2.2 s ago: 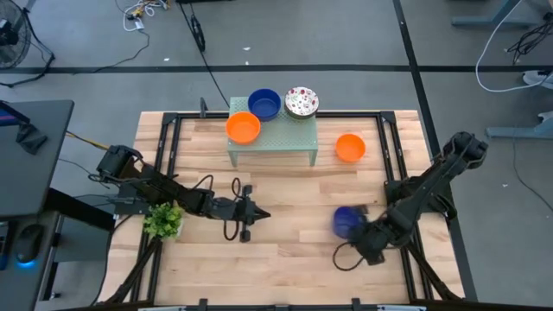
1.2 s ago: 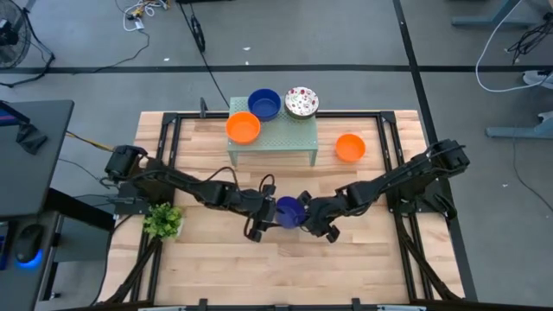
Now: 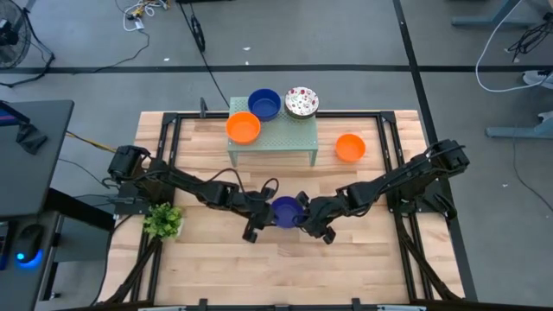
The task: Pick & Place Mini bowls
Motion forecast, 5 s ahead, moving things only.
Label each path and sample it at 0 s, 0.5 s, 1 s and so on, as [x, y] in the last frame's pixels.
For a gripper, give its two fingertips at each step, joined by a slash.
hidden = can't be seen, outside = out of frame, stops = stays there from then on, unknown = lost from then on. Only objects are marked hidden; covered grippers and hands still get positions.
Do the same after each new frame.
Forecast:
blue mini bowl: [286, 212] [283, 209] [279, 191] [273, 122] [262, 88] [263, 95] [264, 102] stops
robot's left gripper: [279, 218]/[277, 224] [277, 226]/[277, 226] [276, 217]/[276, 217] [274, 136]/[274, 136] [269, 102]/[269, 102] [270, 105]/[270, 105] [268, 105]/[269, 110] [271, 110]/[273, 115] [273, 114]/[273, 115] [264, 122]/[265, 126] [277, 180]/[277, 180]
robot's right gripper: [296, 226]/[296, 225] [289, 229]/[286, 224] [312, 239]/[307, 230] [312, 225]/[310, 218] [311, 223]/[310, 218] [311, 221]/[310, 216] [311, 221]/[310, 216] [311, 221]/[310, 216] [311, 221]/[310, 216] [312, 219]/[311, 214] [324, 207]/[324, 202]

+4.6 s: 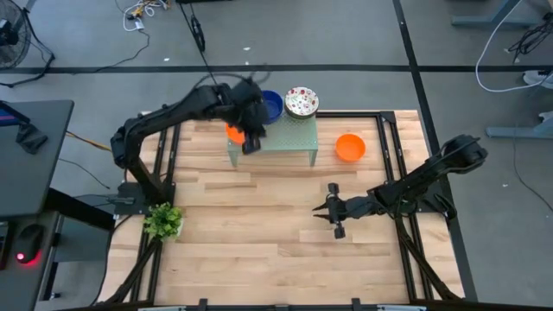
orange mini bowl: [350, 148] [350, 148] [350, 148] [350, 148] [349, 148] [341, 161] [328, 184] [315, 207] [310, 214] [305, 221] [301, 227]
robot's left gripper: [266, 132]/[266, 136] [280, 191]/[280, 192] [280, 222]/[280, 223] [278, 216]/[278, 217] [277, 216]/[277, 217] [277, 216]/[277, 217] [277, 216]/[277, 217] [282, 214]/[281, 216] [295, 215]/[290, 229] [294, 221]/[290, 230] [290, 231]/[289, 232]
robot's right gripper: [313, 216]/[312, 211] [329, 204]/[329, 200] [340, 179]/[342, 175] [342, 163]/[347, 156] [338, 161]/[343, 152] [339, 161]/[340, 158] [334, 174]/[334, 174] [322, 220]/[322, 220] [315, 235]/[315, 235] stops

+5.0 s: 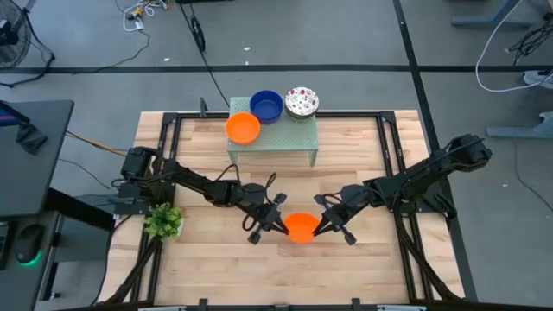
orange mini bowl: [301, 227] [296, 225] [278, 194] [253, 132] [244, 121] [242, 123] stops
robot's left gripper: [290, 231]/[289, 232] [286, 236]/[286, 236] [275, 212]/[275, 212] [256, 143]/[256, 143] [249, 135]/[249, 136] [249, 134]/[249, 135] [249, 132]/[250, 136] [250, 136]/[252, 141] [254, 140]/[254, 141] [255, 132]/[255, 132] [254, 133]/[254, 133]
robot's right gripper: [314, 235]/[314, 235] [309, 233]/[306, 227] [314, 231]/[311, 224] [306, 228]/[304, 223] stops

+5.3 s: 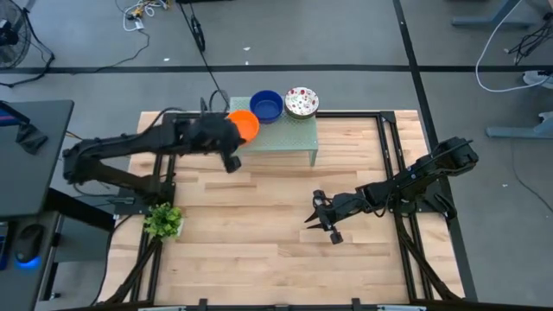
robot's left gripper: [247, 140]/[247, 140] [234, 179]/[234, 179] [213, 182]/[212, 182] [214, 187]/[214, 187] [217, 190]/[217, 191] stops
robot's right gripper: [307, 228]/[305, 223] [307, 228]/[305, 223] [306, 227]/[304, 222] [306, 226]/[304, 220] [304, 226]/[303, 220] [321, 206]/[320, 203] [342, 194]/[342, 194] [349, 188]/[349, 188] stops

